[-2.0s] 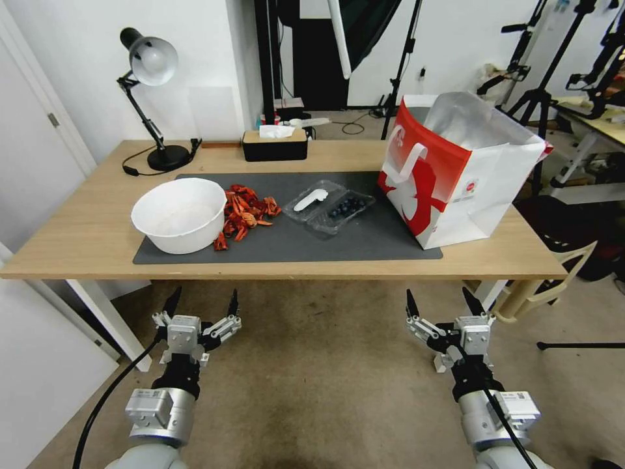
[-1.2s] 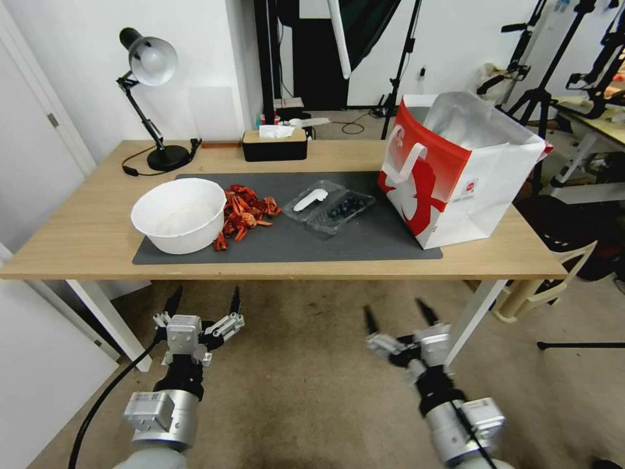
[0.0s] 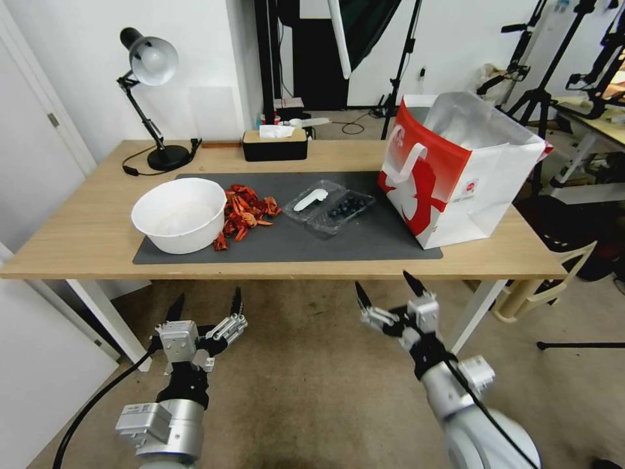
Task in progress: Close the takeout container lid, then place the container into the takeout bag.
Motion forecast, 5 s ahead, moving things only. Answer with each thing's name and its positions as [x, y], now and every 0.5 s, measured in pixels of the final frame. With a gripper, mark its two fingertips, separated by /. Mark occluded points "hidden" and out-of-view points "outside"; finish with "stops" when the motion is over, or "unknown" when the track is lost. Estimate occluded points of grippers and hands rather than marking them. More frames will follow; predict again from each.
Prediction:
clear plastic takeout container: [329, 206] [329, 206] [329, 206] [329, 206] [329, 206] [331, 205] [335, 204] [340, 203] stops
robot's left gripper: [187, 296]/[240, 289] [180, 301]/[233, 292] [172, 306]/[225, 295] [169, 310]/[222, 298] [169, 314]/[222, 302] [173, 319]/[226, 307] [176, 323]/[229, 312] [181, 326]/[233, 317] [182, 328]/[235, 319] [179, 323]/[232, 314] [186, 314]/[238, 308]
robot's right gripper: [407, 281]/[360, 291] [367, 230]/[328, 247] [352, 223]/[316, 239] [351, 219]/[315, 234] [354, 215]/[318, 229] [366, 215]/[330, 228] [382, 215]/[345, 226] [396, 215]/[358, 224] [399, 217]/[361, 225] [401, 222]/[359, 230] [442, 262]/[394, 266]

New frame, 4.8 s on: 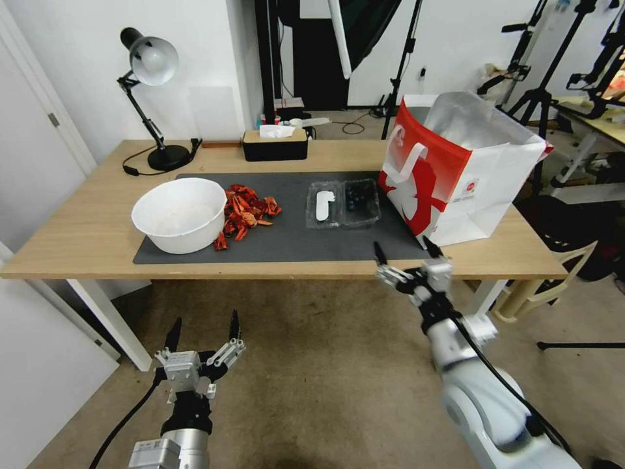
robot's left gripper: [182, 319]/[235, 311] [192, 310]/[243, 305] [214, 294]/[258, 281] [263, 265]/[292, 245] [306, 244]/[333, 221] [339, 229]/[367, 206] [342, 224]/[368, 199] [345, 228]/[370, 203] [343, 229]/[368, 204] [335, 230]/[360, 204] [334, 227]/[358, 201]
robot's right gripper: [422, 237]/[376, 244] [441, 286]/[393, 289] [421, 279]/[375, 286] [424, 281]/[377, 289] [423, 286]/[376, 293] [423, 288]/[376, 295] [421, 289]/[375, 295] [421, 291]/[375, 297] stops

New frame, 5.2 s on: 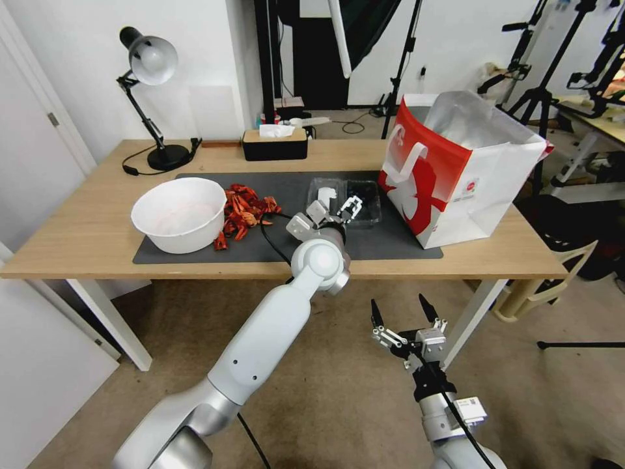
clear plastic takeout container: [345, 202] [344, 199] [345, 197] [350, 196] [357, 196] [360, 196] [361, 197] stops
robot's left gripper: [334, 223]/[357, 196] [330, 213]/[357, 190] [322, 202]/[357, 192] [327, 193]/[364, 188] [343, 189]/[379, 187] [353, 190]/[383, 178] [360, 192]/[385, 170] [365, 196]/[389, 173] [369, 205]/[394, 181] [368, 209]/[389, 191] [373, 206]/[381, 199]

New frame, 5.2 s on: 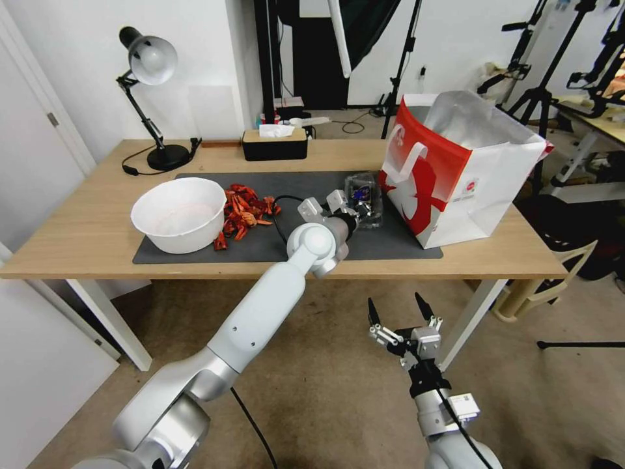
robot's right gripper: [414, 295]/[369, 301] [442, 251]/[406, 243] [419, 248]/[402, 224] [402, 235]/[386, 208] [394, 217]/[377, 192] [394, 210]/[375, 185] [395, 200]/[374, 176] [391, 193]/[367, 171] [391, 196]/[365, 175] [387, 201]/[361, 182] [386, 203]/[359, 187]

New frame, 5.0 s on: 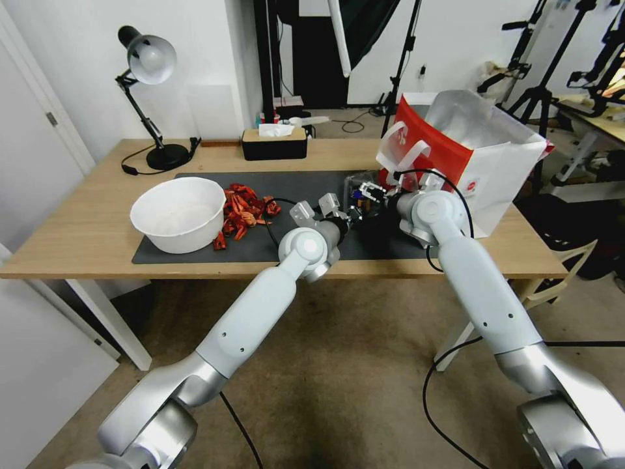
clear plastic takeout container: [363, 200] [363, 200] [363, 201] [360, 200] [360, 201] [360, 201] [356, 202] [351, 203] [346, 204] [346, 207] [350, 199]
robot's left gripper: [364, 209]/[364, 209] [365, 209]/[365, 209] [365, 210]/[366, 209] [365, 210]/[365, 210] [365, 210]/[365, 210] [352, 207]/[352, 207] [330, 208]/[331, 208] [287, 220]/[303, 218] [256, 232]/[293, 232] [255, 238]/[294, 239] [244, 251]/[284, 253]
robot's right gripper: [386, 203]/[359, 187] [380, 204]/[353, 188] [378, 205]/[351, 189] [372, 203]/[358, 194] [369, 202]/[368, 202] [370, 199]/[370, 199] [365, 197]/[365, 197] [359, 198]/[359, 198] [355, 198]/[355, 198] [359, 203]/[359, 203] [355, 203]/[355, 203]

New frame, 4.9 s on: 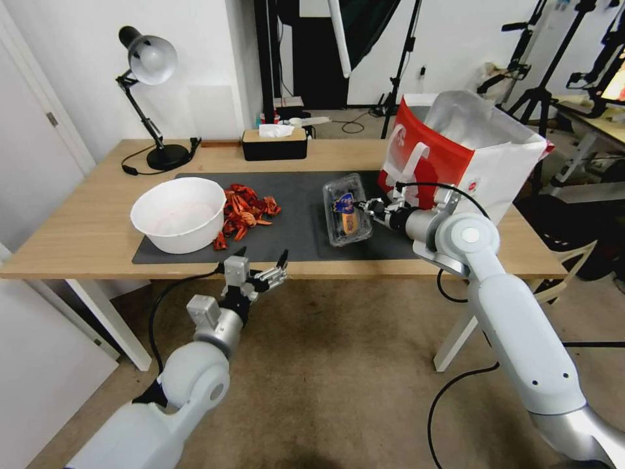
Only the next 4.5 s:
clear plastic takeout container: [347, 210] [364, 157] [381, 104] [409, 74] [454, 77] [444, 113] [439, 130] hidden hidden [439, 130]
robot's left gripper: [247, 248]/[287, 251] [232, 263]/[274, 264] [228, 269]/[270, 269] [228, 272]/[271, 271] [234, 274]/[276, 273] [232, 274]/[274, 273] [234, 274]/[276, 273] [232, 273]/[274, 271] [218, 267]/[261, 264] [206, 276]/[250, 271]
robot's right gripper: [357, 204]/[357, 204] [347, 186]/[347, 186] [369, 112]/[369, 111] [446, 45]/[446, 45] [473, 72]/[473, 72] [471, 98]/[464, 85] [469, 111]/[451, 80] [443, 101]/[414, 78] [437, 141]/[394, 148] [445, 234]/[401, 237]

